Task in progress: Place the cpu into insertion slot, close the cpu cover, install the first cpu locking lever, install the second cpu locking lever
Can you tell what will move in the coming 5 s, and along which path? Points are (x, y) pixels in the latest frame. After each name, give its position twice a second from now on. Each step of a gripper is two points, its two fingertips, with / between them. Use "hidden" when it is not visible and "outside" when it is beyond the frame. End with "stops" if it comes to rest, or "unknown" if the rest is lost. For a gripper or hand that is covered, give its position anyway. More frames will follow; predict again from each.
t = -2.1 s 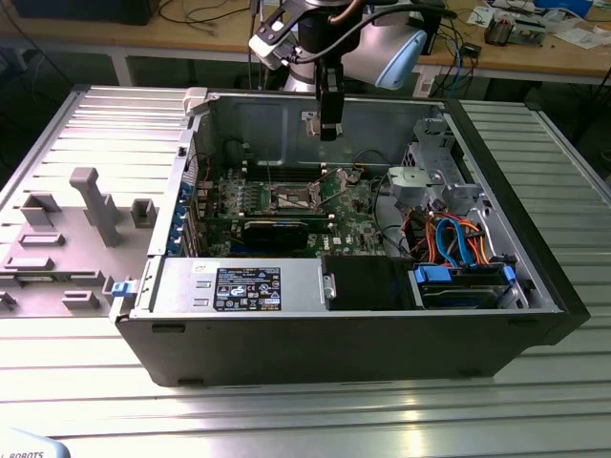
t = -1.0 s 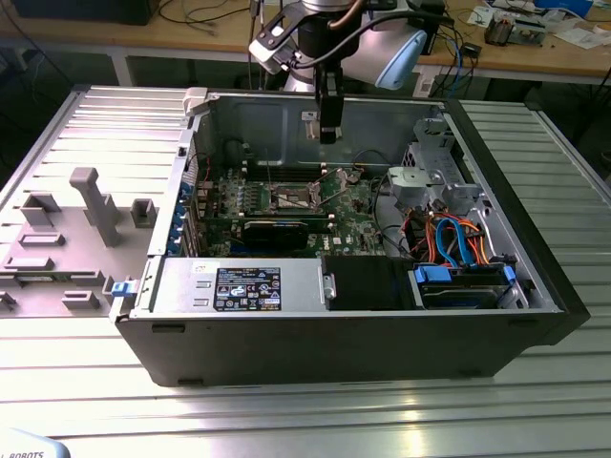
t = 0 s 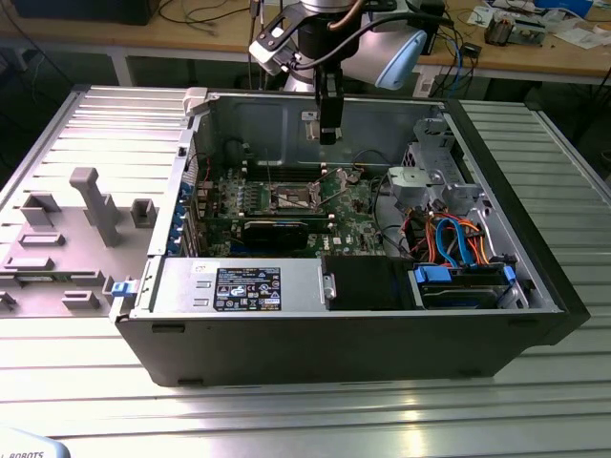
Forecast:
silver CPU chip: (326, 132) (325, 133) (325, 134) (325, 135) (325, 135) (325, 135) (325, 135) (324, 137) (322, 139) stops
gripper: (327, 142)/(325, 124) (327, 142)/(325, 124) (326, 144)/(325, 126) (325, 147)/(324, 129) (325, 147)/(324, 128) (325, 147)/(324, 128) (325, 147)/(324, 128) (325, 147)/(324, 128) (322, 150)/(321, 131) stops

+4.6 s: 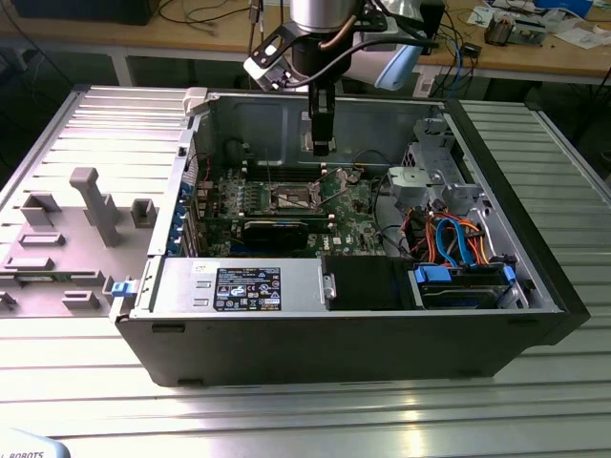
silver CPU chip: (320, 142) (319, 143) (319, 143) (318, 144) (317, 145) (312, 148) (307, 152) (305, 154) stops
gripper: (321, 154)/(320, 135) (321, 154)/(320, 135) (321, 154)/(320, 135) (320, 154)/(319, 136) (318, 157)/(317, 139) (313, 161)/(311, 143) (306, 164)/(305, 146) stops

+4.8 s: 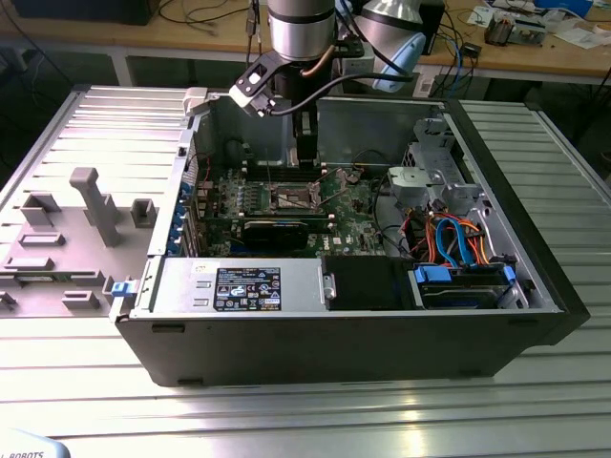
silver CPU chip: (305, 156) (305, 159) (305, 161) (305, 164) (305, 165) (304, 168) (303, 171) (303, 173) (302, 175) (301, 178) (301, 181)
gripper: (306, 169)/(304, 150) (306, 169)/(304, 151) (305, 172)/(304, 153) (305, 175)/(304, 156) (305, 176)/(304, 157) (305, 179)/(303, 160) (303, 183)/(302, 164) (303, 184)/(302, 165) stops

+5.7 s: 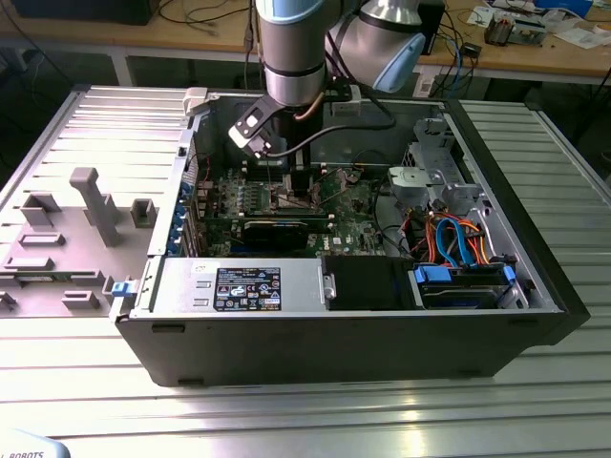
silver CPU chip: (300, 184) (298, 188) (297, 190) (297, 191) (296, 192) stops
gripper: (301, 195)/(299, 176) (298, 198)/(297, 180) (298, 202)/(297, 183) (298, 202)/(297, 183) (298, 202)/(297, 183) (295, 208)/(294, 190) stops

